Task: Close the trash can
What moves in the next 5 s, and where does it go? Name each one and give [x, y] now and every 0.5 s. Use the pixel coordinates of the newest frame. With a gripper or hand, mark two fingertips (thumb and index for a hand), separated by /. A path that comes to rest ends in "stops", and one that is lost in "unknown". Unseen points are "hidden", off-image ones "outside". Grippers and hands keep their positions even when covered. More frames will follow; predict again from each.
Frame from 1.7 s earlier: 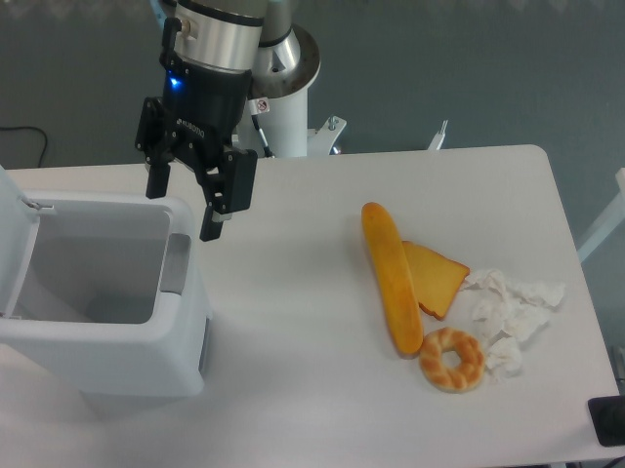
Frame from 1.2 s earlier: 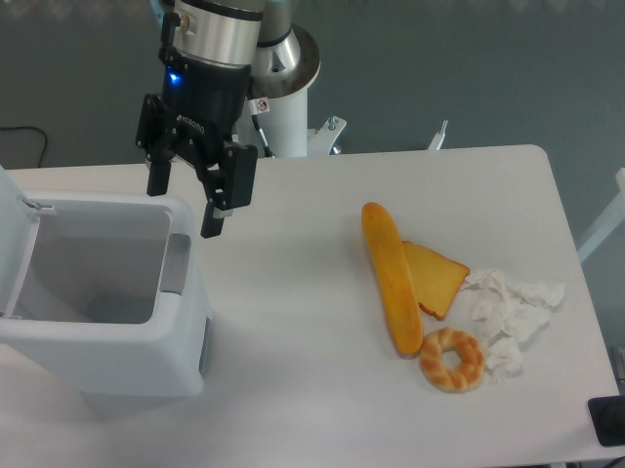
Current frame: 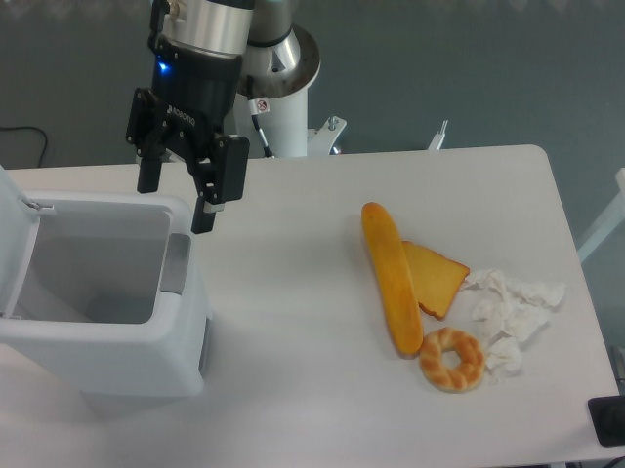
gripper: [198, 228]/[148, 192] [178, 228]/[131, 190] [162, 224]/[112, 184] [174, 222]/[113, 185] [168, 216]/[96, 180] [140, 216]/[68, 176] [106, 200]/[28, 154] [98, 182]/[12, 136] [71, 153]/outside outside outside

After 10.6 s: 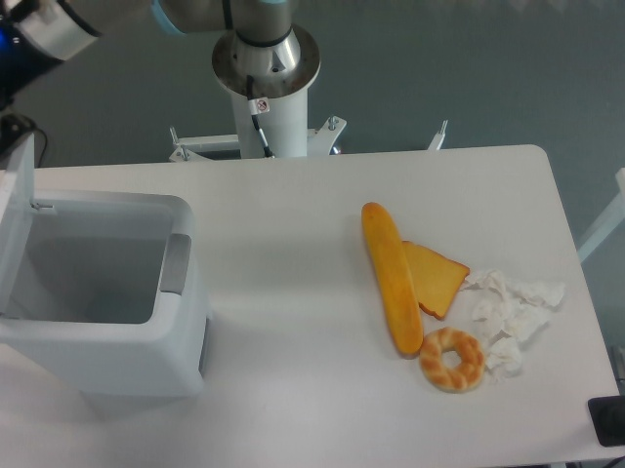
white trash can lid: [10, 222] [7, 225] [15, 230] [25, 231] [34, 231] [42, 236] [53, 244] [47, 241] [42, 237] [53, 242] [60, 248]
gripper: outside outside outside [41, 188]/outside [59, 195]/outside [72, 204]/outside [98, 219]/[28, 165] [127, 230]/[59, 180] [136, 230]/[67, 181] [170, 230]/[99, 189] [189, 236]/[117, 201]

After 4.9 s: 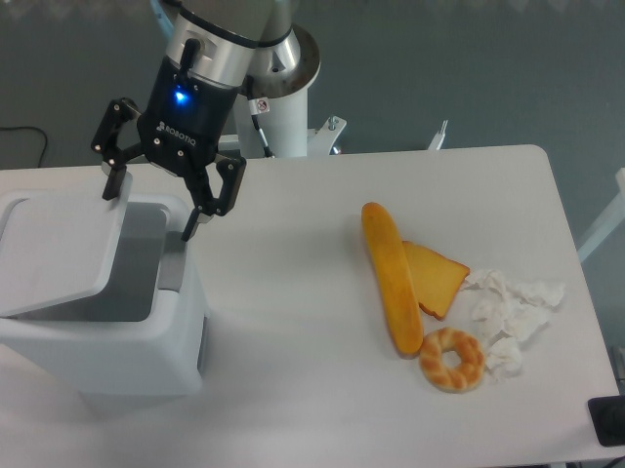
white trash can lid: [60, 248] [67, 252] [75, 255] [78, 258] stops
gripper: [188, 237]/[117, 201] [194, 244]/[124, 210] [204, 260]/[135, 228] [208, 272]/[139, 240] [211, 282]/[143, 251] [214, 289]/[146, 258] [213, 289]/[146, 259] [213, 289]/[146, 259] [213, 292]/[147, 262] [209, 287]/[140, 254] [218, 259]/[145, 226]

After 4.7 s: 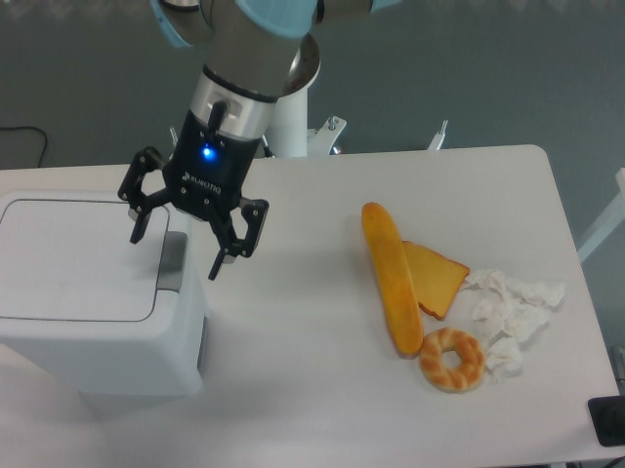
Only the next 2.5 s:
white trash can lid: [79, 260] [79, 260] [79, 260] [71, 258] [37, 245] [2, 232]
human hand: outside outside outside [114, 354]/[157, 292] [103, 335]/[150, 268] [92, 317]/[143, 245]
gripper: [209, 273]/[138, 240] [245, 250]/[170, 218] [342, 211]/[267, 187] [418, 155]/[356, 133] [423, 130]/[377, 102] [412, 127]/[370, 98]

